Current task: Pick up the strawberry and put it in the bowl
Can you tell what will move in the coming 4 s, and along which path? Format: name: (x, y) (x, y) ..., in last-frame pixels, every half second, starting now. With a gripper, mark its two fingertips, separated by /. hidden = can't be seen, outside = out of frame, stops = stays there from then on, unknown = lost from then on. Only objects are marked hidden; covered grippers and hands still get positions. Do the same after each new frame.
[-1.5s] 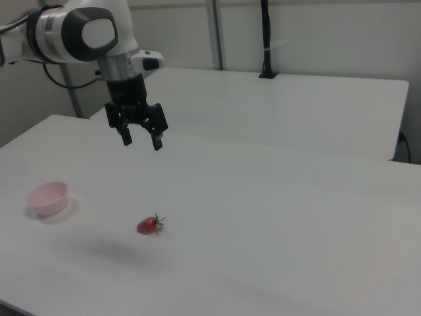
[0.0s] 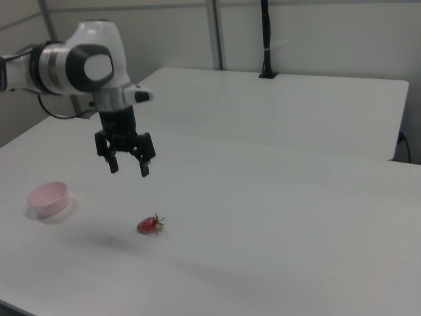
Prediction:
red strawberry: (149, 225) (149, 225) (149, 225) (149, 225) (150, 215) (124, 194) (56, 157) (52, 178) (47, 197)
gripper: (146, 176)/(118, 173) (152, 209)/(135, 200) (150, 232)/(138, 220) (152, 232)/(143, 222) (151, 230)/(145, 224) (137, 198)/(130, 193) (61, 165)/(52, 163) (52, 190)/(39, 188) (69, 169)/(47, 164)

